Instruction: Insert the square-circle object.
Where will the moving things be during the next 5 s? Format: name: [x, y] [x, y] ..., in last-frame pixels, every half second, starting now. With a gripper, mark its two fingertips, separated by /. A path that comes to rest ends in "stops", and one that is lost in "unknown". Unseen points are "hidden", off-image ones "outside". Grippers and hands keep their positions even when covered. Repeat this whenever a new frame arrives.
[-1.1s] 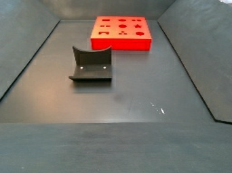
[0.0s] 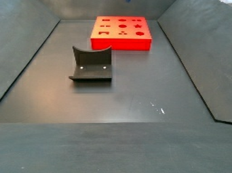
blue two-pronged square-circle peg: [128, 1] [130, 3] [133, 5] [136, 6] [138, 5] [138, 6] [137, 7] [137, 7] [137, 8] [137, 9] [137, 10]
robot gripper: outside outside outside outside outside outside [138, 3]/[137, 1] [138, 3]/[137, 1] [138, 5]/[137, 3] [138, 7]/[137, 5] [137, 9]/[137, 7]

